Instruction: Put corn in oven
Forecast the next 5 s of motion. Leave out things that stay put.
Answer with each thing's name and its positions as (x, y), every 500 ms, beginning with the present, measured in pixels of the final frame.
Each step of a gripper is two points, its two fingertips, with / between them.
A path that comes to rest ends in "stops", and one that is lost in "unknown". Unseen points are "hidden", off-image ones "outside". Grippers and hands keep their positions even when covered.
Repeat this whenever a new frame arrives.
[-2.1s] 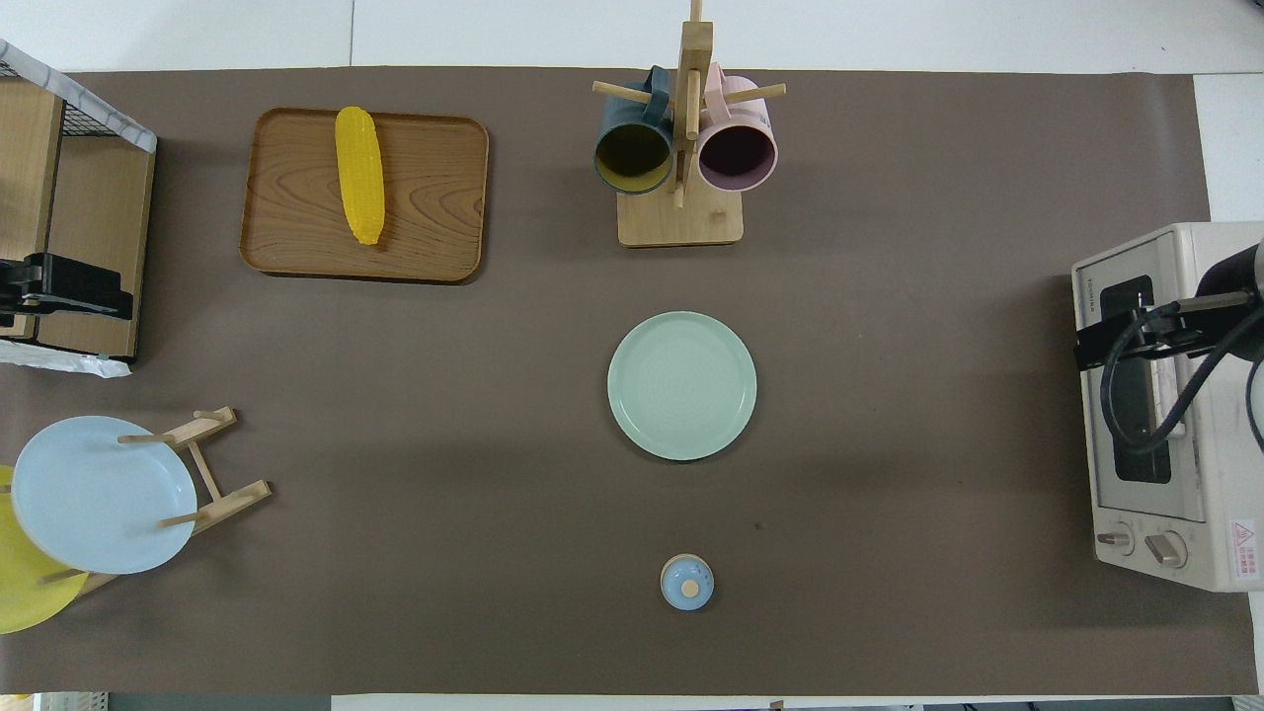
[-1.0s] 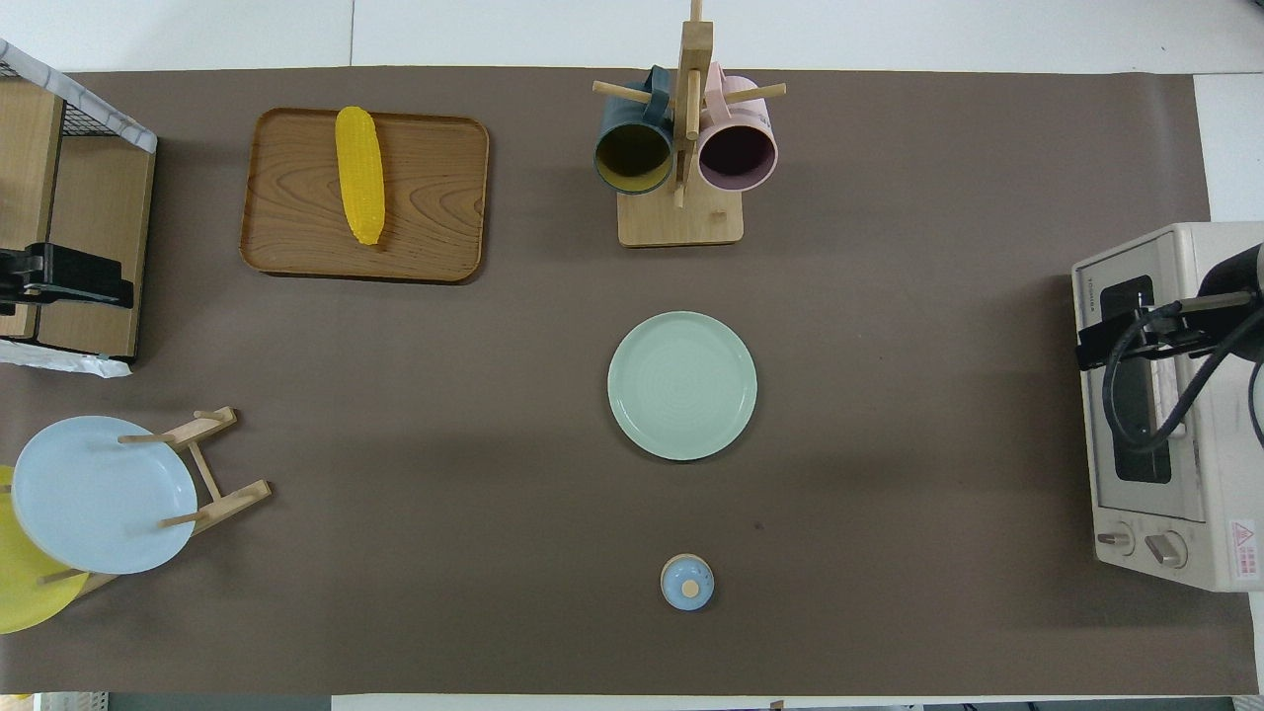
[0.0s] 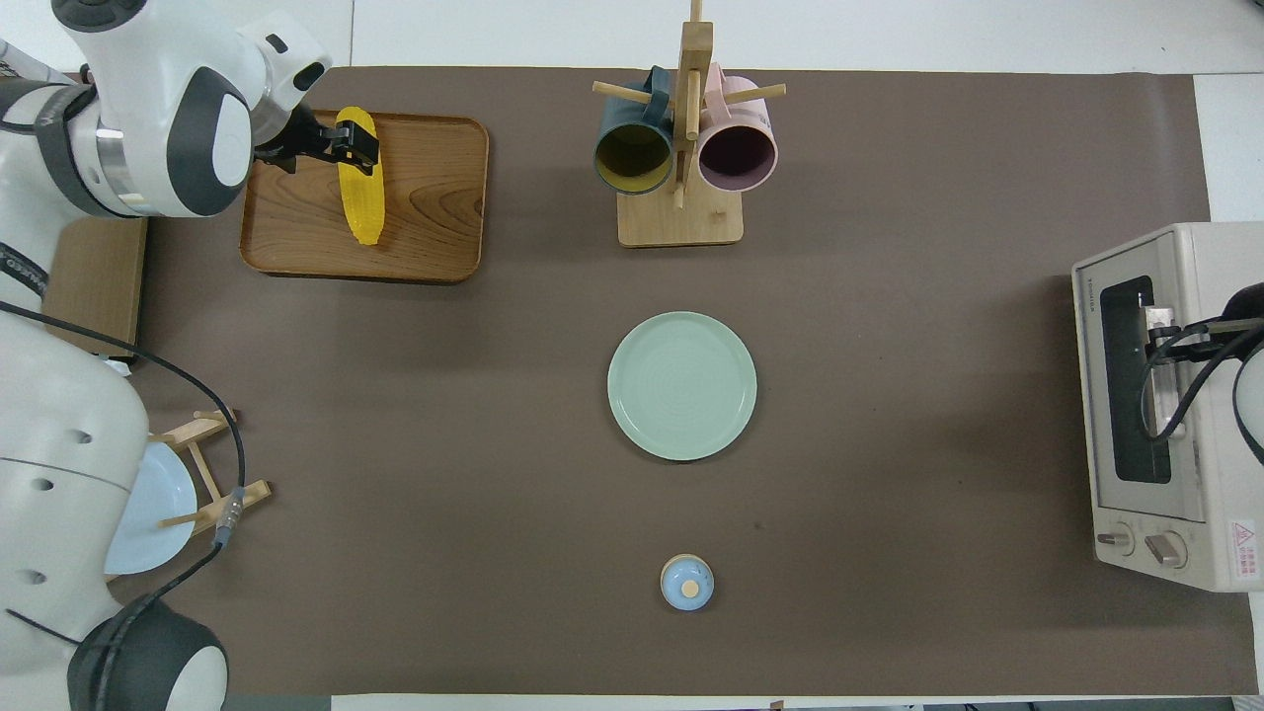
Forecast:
yellow corn cob: (359, 176) (359, 176) (359, 176) (356, 167) (377, 213) (476, 313) (614, 413) (681, 394) (687, 384) stops
oven door with glass window: (1132, 379) (1132, 379) (1130, 379) (1098, 379) (1059, 380) (1040, 383) (1029, 385) stops
robot's left gripper: (365, 162)/(293, 161) (386, 150)/(320, 152) (388, 154)/(324, 156) (382, 152)/(344, 154) (366, 151)/(320, 156) (529, 338)/(480, 341) (662, 398)/(616, 401) (710, 366)/(667, 370) (699, 356)/(658, 361) (692, 336)/(622, 345) (473, 248)/(391, 275)
robot's right gripper: (1154, 352)/(1153, 352) (1170, 356)/(1170, 356) (1161, 357)/(1161, 357) (1099, 358)/(1098, 358) (1006, 360)/(1006, 360) (976, 363)/(975, 363) (950, 367)/(950, 367) (943, 367)/(943, 367) (956, 341)/(933, 346) (966, 316)/(891, 336) (844, 339)/(766, 352)

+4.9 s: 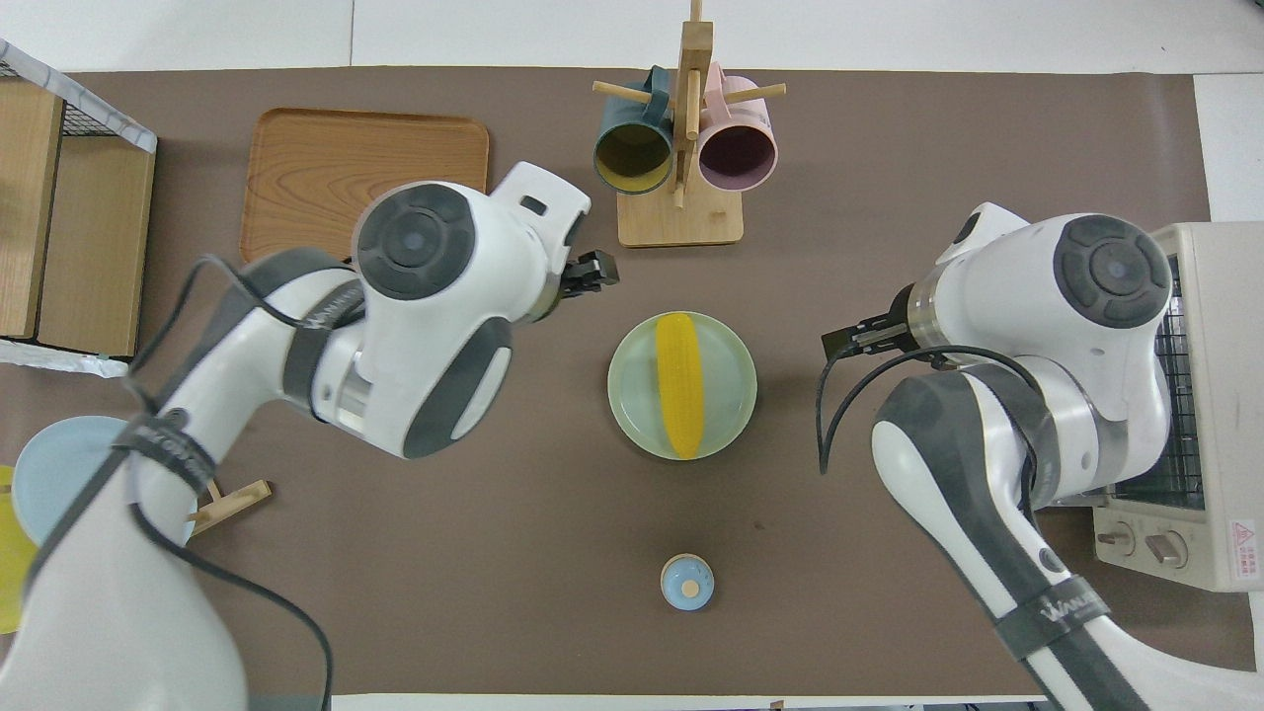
yellow corn cob: (679, 383) (679, 383) (679, 383) (681, 383) (694, 379) (753, 359) (901, 347) (1018, 371) (1106, 381) (1153, 393) hidden
pale green plate: (681, 385) (681, 385) (681, 385) (683, 385) (692, 379) (744, 362) (879, 350) (998, 372) (1090, 381) (1140, 391) hidden
robot's left gripper: (541, 261)/(462, 287) (259, 254)/(162, 277) (212, 353)/(99, 370) (171, 300)/(61, 324) (196, 286)/(93, 306) (196, 290)/(92, 308) (188, 291)/(82, 308) (174, 305)/(63, 322) stops
robot's right gripper: (890, 329)/(814, 347) (694, 358)/(616, 368) (649, 363)/(584, 373) (641, 381)/(596, 389) (624, 387)/(622, 388) (673, 352)/(670, 352) (788, 353)/(786, 353) (915, 362)/(913, 362) (1025, 367)/(1022, 367) (1054, 379)/(1051, 379) (1072, 383)/(1055, 383)

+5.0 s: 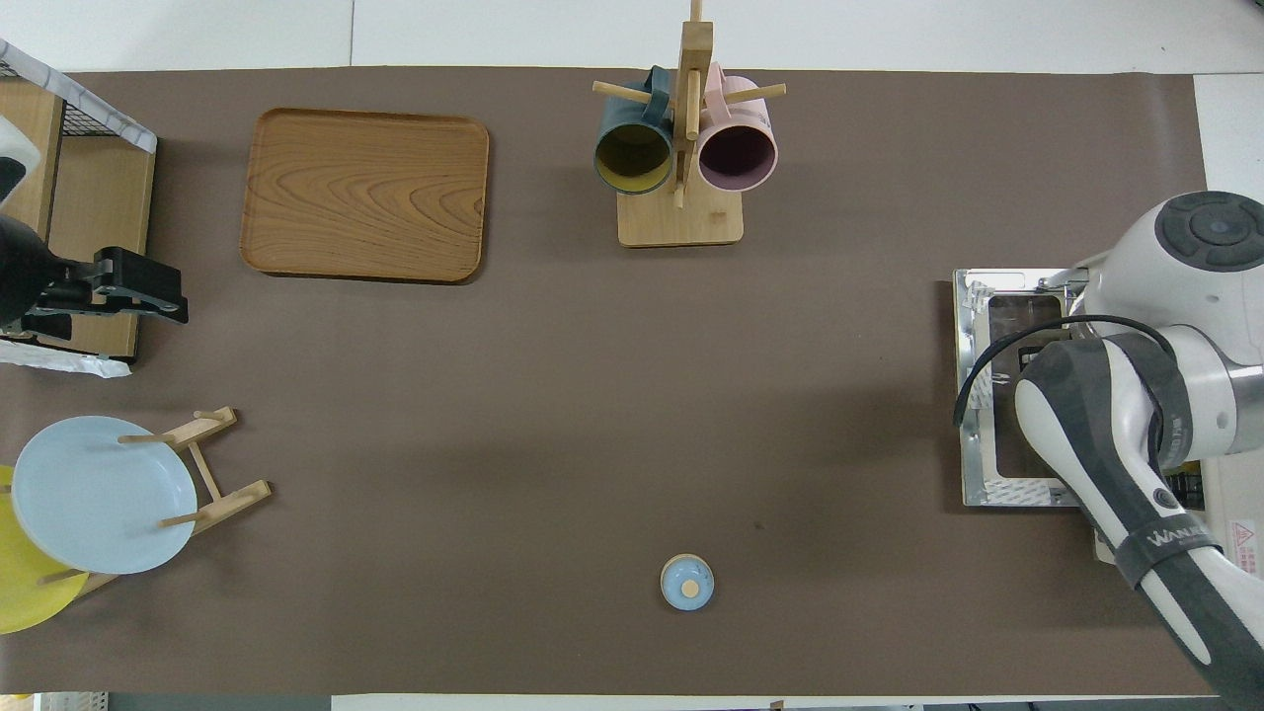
pale green plate: hidden (1134, 397) (1131, 394) (1130, 393) (1130, 393) (1131, 393) (1152, 391) (1178, 391) (1191, 391) stops
oven door with glass window: (1023, 387) (1023, 387) (1023, 387) (1023, 387) (1023, 387) (1024, 387) (1041, 385) (1102, 381) (1132, 379) stops
robot's right gripper: (1072, 382)/(1052, 383) (1046, 371)/(1004, 375) (956, 406)/(940, 407) (932, 447)/(931, 447) (941, 455)/(941, 455) (950, 453)/(949, 453) (980, 439)/(980, 439) (1122, 411)/(1118, 412) (1185, 397)/(1173, 399) (1151, 350)/(1124, 356) (1198, 349)/(1121, 362)

